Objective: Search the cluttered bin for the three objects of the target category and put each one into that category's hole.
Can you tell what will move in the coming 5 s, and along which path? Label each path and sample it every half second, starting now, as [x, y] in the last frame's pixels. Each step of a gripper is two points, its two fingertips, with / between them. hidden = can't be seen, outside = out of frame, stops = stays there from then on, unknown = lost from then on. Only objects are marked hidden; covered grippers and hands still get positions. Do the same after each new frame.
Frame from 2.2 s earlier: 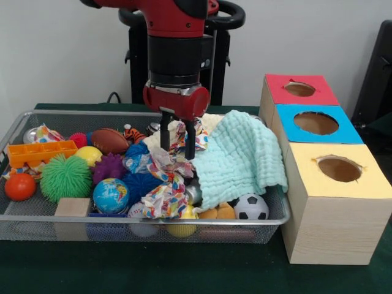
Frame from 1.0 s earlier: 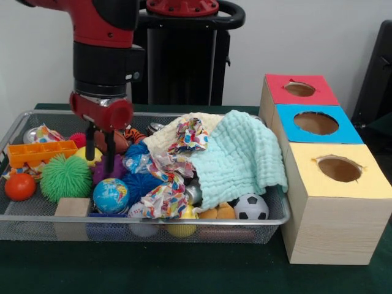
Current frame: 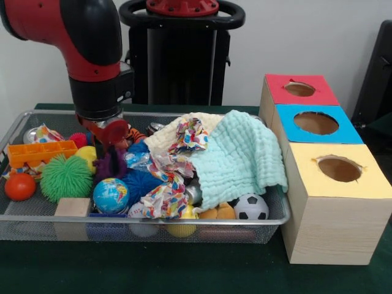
purple knobby ball: [111, 165] [120, 159] [119, 162] [113, 171] stops
crumpled clear plastic wrap: [140, 160] [147, 152] [148, 152] [159, 152] [166, 151] [167, 152] [165, 157] [167, 154] [165, 151] stops
gripper: [108, 171]/[96, 162] [124, 152]/[112, 141] [129, 151]/[118, 141] [149, 155]/[137, 145] [157, 152]/[146, 143] [168, 151]/[156, 143] [167, 160]/[155, 153] [175, 159]/[159, 153] [172, 155]/[156, 150] [172, 143]/[156, 138] [173, 137]/[157, 132]

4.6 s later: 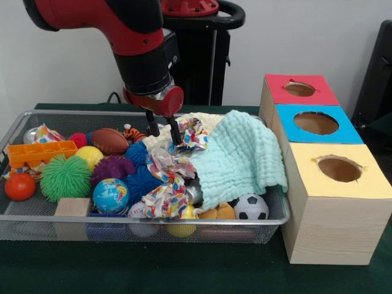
crumpled clear plastic wrap: [163, 151] [163, 151] [163, 151] [163, 151] [163, 151] [163, 151] [163, 151] [160, 152] [153, 156] [149, 154] [141, 153]
crumpled colorful dotted paper: [191, 135] [191, 135] [192, 135] [192, 135] [192, 135] [192, 135] [192, 135] [196, 135] [193, 139] [186, 136] [174, 135]
gripper: [172, 141]/[156, 136] [174, 137]/[157, 132] [177, 136]/[160, 131] [176, 134]/[157, 130] [182, 128]/[159, 124] [185, 128]/[161, 125] [201, 143]/[178, 141] [202, 154]/[181, 152] [199, 157]/[178, 155] [190, 153]/[168, 149] [167, 148]/[144, 144]

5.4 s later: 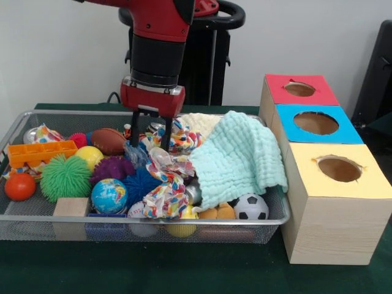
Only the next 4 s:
crumpled colorful dotted paper: [173, 137] [181, 143] stops
gripper: [156, 150]/[133, 146] [152, 161]/[130, 156] [155, 161]/[132, 157] [154, 155]/[132, 150] [152, 157]/[130, 153] [156, 163]/[134, 159] [151, 168]/[130, 166] [152, 172]/[131, 170] [157, 173]/[135, 173]

